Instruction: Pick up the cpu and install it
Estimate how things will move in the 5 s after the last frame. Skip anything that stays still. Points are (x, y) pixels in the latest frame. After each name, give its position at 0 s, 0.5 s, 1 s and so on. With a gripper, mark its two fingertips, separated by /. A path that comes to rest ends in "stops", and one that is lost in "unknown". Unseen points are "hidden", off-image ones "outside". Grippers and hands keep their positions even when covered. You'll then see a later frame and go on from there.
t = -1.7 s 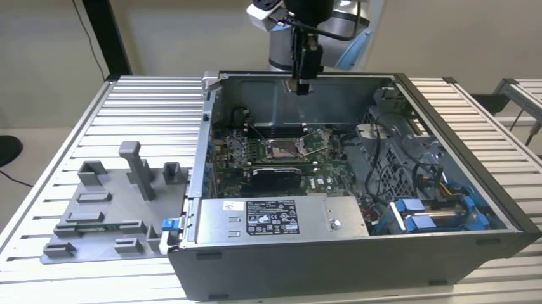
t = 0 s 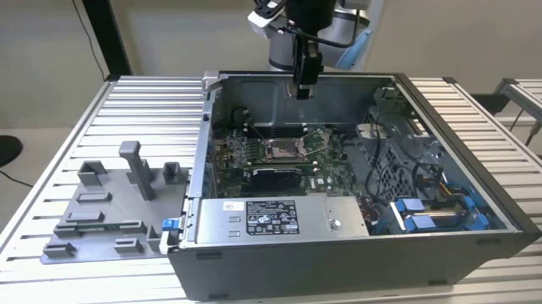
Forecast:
square CPU chip: (299, 90) (299, 93) (299, 96) (298, 100) (297, 101) (297, 101) (297, 102) (297, 104) (297, 107) (296, 109) (296, 111)
gripper: (300, 93)/(300, 93) (299, 96)/(299, 96) (298, 99)/(298, 99) (297, 102)/(297, 102) (297, 103)/(297, 103) (297, 103)/(297, 103) (297, 104)/(297, 104) (297, 106)/(297, 106) (296, 109)/(296, 109) (295, 111)/(295, 111) (295, 113)/(295, 113)

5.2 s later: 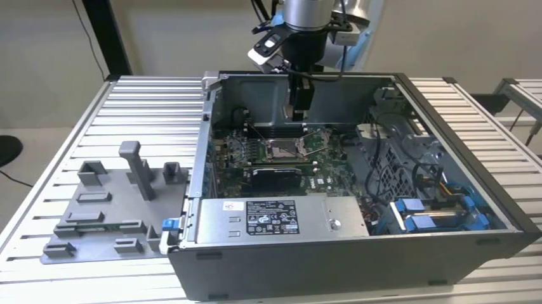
square CPU chip: (296, 112) (295, 113) (295, 113) (295, 114) (295, 114) (294, 116) (294, 118) (293, 120) (293, 122) stops
gripper: (295, 114)/(295, 114) (294, 115)/(294, 115) (294, 116)/(294, 116) (294, 116)/(294, 116) (294, 116)/(294, 116) (294, 117)/(294, 117) (293, 119)/(293, 119) (293, 121)/(293, 121) (292, 123)/(292, 123) (292, 125)/(292, 125) (291, 127)/(291, 127)

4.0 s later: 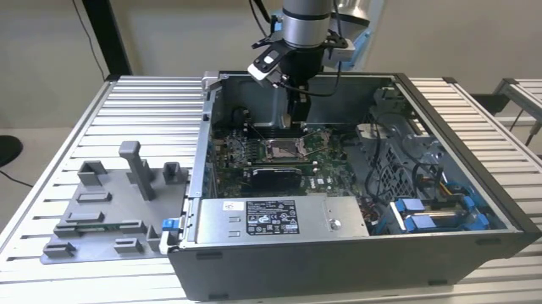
square CPU chip: (293, 122) (292, 123) (292, 125) (291, 126) (291, 128) (290, 129) (289, 131) (289, 132) (289, 135) (288, 137) (287, 139)
gripper: (292, 123)/(292, 123) (292, 125)/(292, 125) (291, 127)/(291, 127) (291, 128)/(291, 128) (290, 130)/(290, 130) (290, 131)/(290, 131) (289, 133)/(289, 133) (289, 134)/(289, 134) (287, 136)/(287, 136) (287, 138)/(287, 138) (286, 141)/(286, 141)

